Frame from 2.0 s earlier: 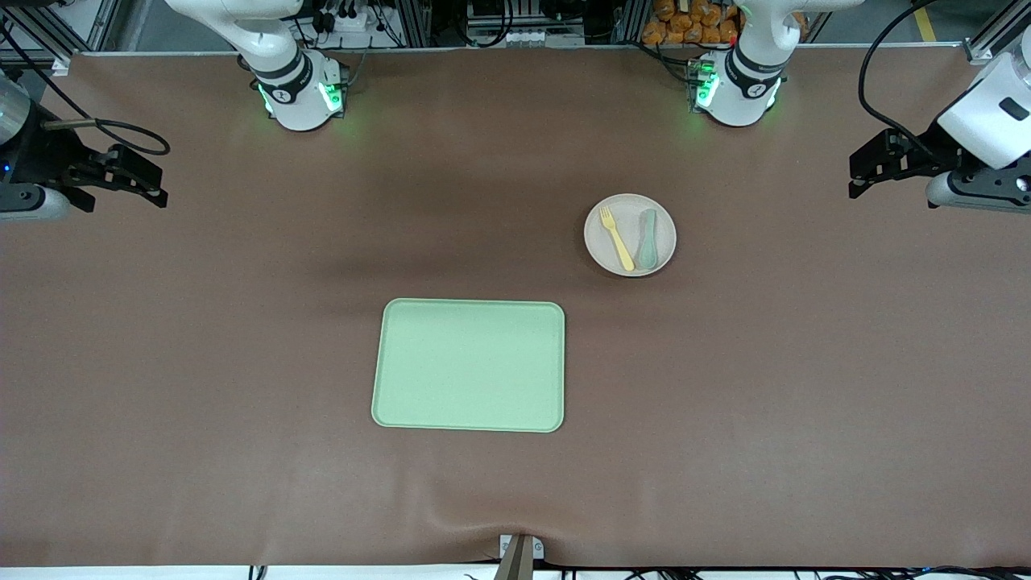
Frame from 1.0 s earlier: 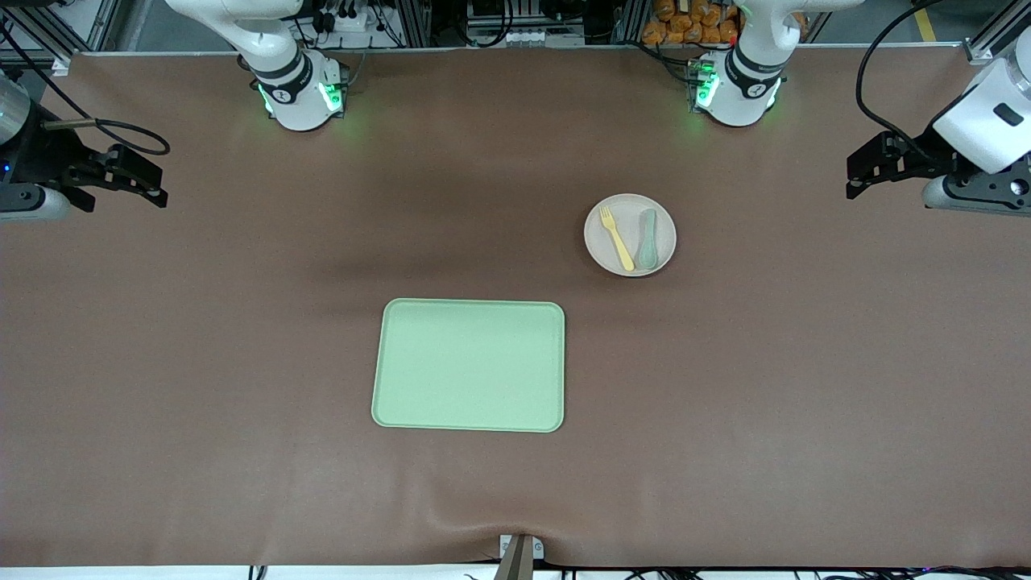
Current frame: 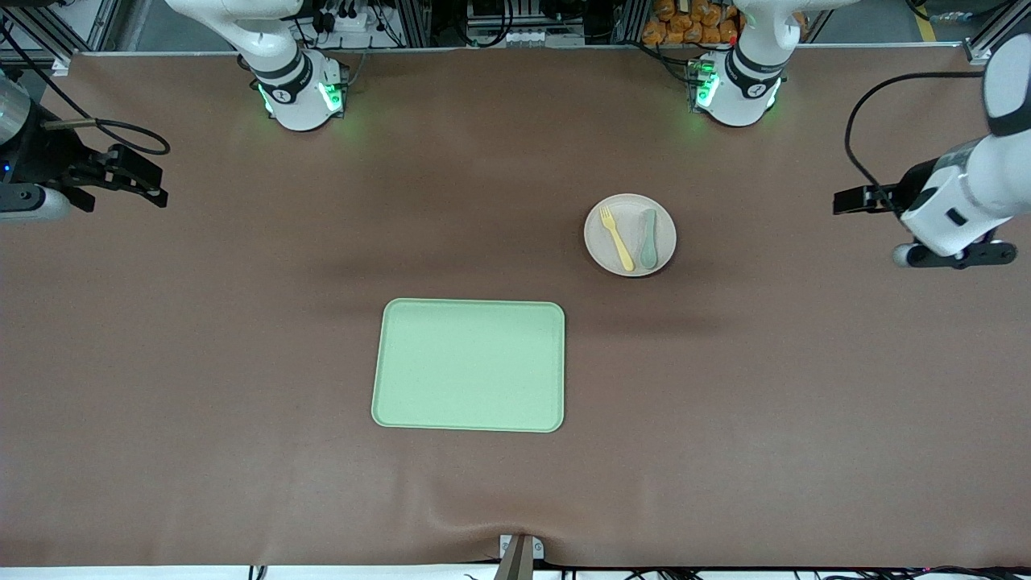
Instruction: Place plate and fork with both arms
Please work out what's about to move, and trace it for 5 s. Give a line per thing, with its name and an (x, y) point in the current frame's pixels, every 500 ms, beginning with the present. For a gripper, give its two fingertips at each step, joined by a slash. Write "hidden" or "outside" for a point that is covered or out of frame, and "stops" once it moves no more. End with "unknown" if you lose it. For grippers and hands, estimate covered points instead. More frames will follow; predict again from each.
robot's left gripper: (836, 209)/(894, 207) (764, 225)/(813, 226) (717, 224)/(762, 227) (682, 238)/(725, 239) (656, 242)/(697, 241) (654, 241)/(694, 239) (653, 240)/(693, 238) (654, 240)/(693, 237) (655, 235)/(694, 232) (656, 229)/(695, 227) (661, 227)/(686, 224)

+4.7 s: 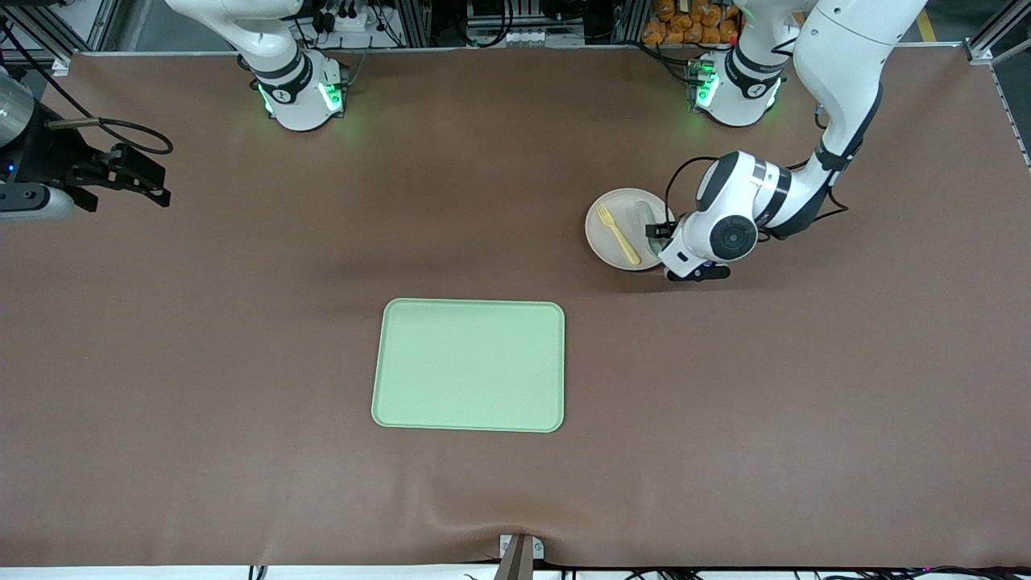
round beige plate: (630, 229) (633, 230) (634, 248) (635, 284) (625, 314) (591, 339) (529, 333) (512, 342) (506, 347) (496, 342) (489, 342)
yellow fork: (619, 235) (622, 236) (623, 253) (624, 290) (611, 321) (575, 346) (514, 336) (499, 344) (495, 349) (488, 342) (482, 341)
grey-green spoon: (651, 232) (654, 231) (655, 247) (658, 281) (648, 312) (616, 338) (553, 335) (535, 344) (528, 350) (518, 346) (511, 346)
robot's left gripper: (656, 229)/(695, 226) (665, 226)/(677, 224) (671, 241)/(675, 241) (681, 272)/(684, 272) (672, 302)/(675, 301) (641, 334)/(643, 334) (575, 331)/(577, 332) (561, 346)/(563, 346) (551, 346)/(553, 347) (538, 349)/(541, 349) (530, 349)/(534, 349)

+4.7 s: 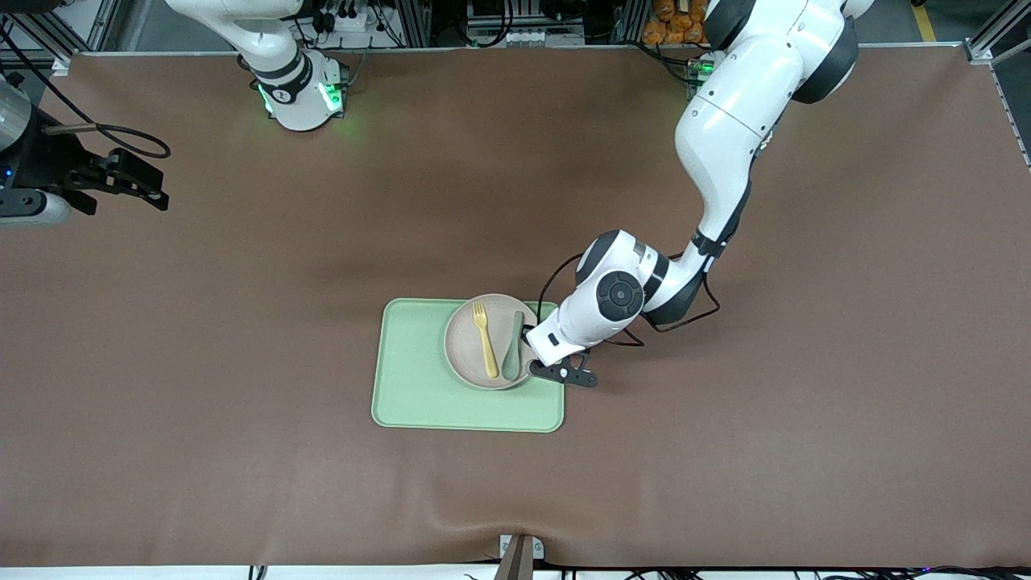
robot's left gripper: (536, 349)/(538, 350) (526, 351)/(534, 352) (523, 368)/(561, 372) (607, 372)/(655, 370) (702, 336)/(755, 330) (790, 276)/(849, 270) (785, 246)/(846, 244) (802, 208)/(868, 209) (838, 205)/(908, 209) stops
robot's right gripper: (96, 206)/(163, 202) (103, 209)/(169, 205) (150, 236)/(212, 227) (255, 277)/(314, 258) (403, 308)/(455, 290) (455, 344)/(498, 326) (456, 347)/(489, 333) (459, 345)/(483, 334) stops

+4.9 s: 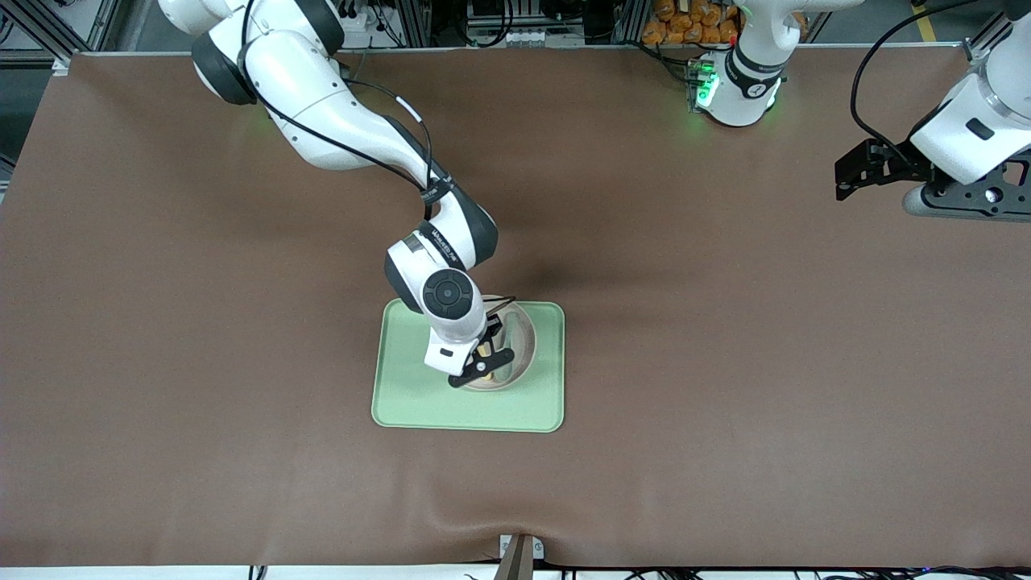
yellow fork: (478, 342) (480, 342) (481, 342) (481, 342) (476, 344) (430, 353) (397, 360) (403, 362) stops
robot's right gripper: (459, 345)/(477, 337) (453, 348)/(479, 336) (455, 347)/(482, 336) (463, 341)/(480, 334) (466, 340)/(473, 337) (433, 349)/(440, 347) (377, 363)/(384, 362) (397, 358)/(404, 358) (394, 360)/(408, 360) (355, 347)/(402, 349) (250, 338)/(302, 347)

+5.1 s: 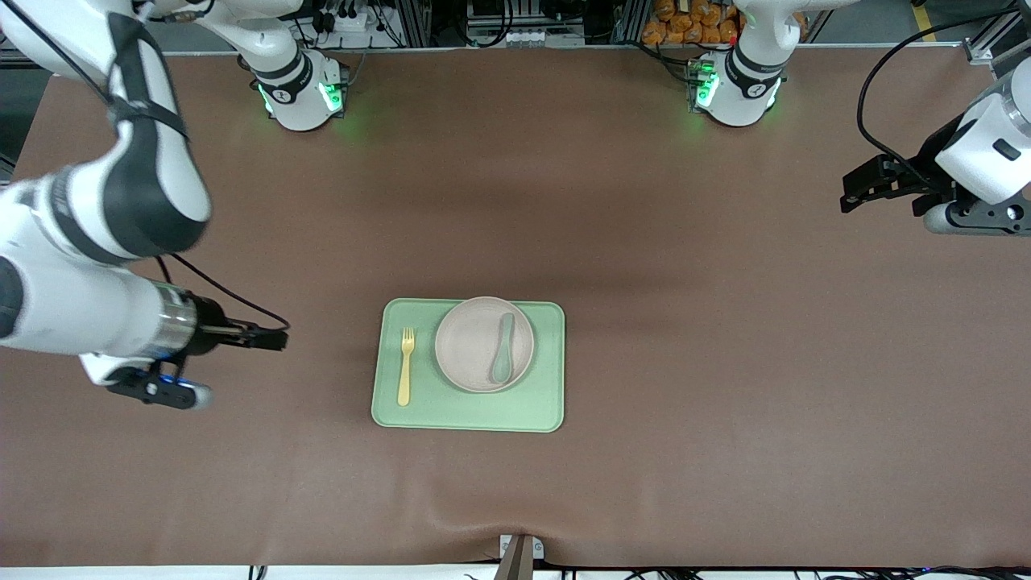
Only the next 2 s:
robot's right gripper: (234, 328)/(285, 339) (157, 279)/(213, 290) (122, 199)/(183, 210) (116, 201)/(179, 210) (94, 209)/(162, 212)

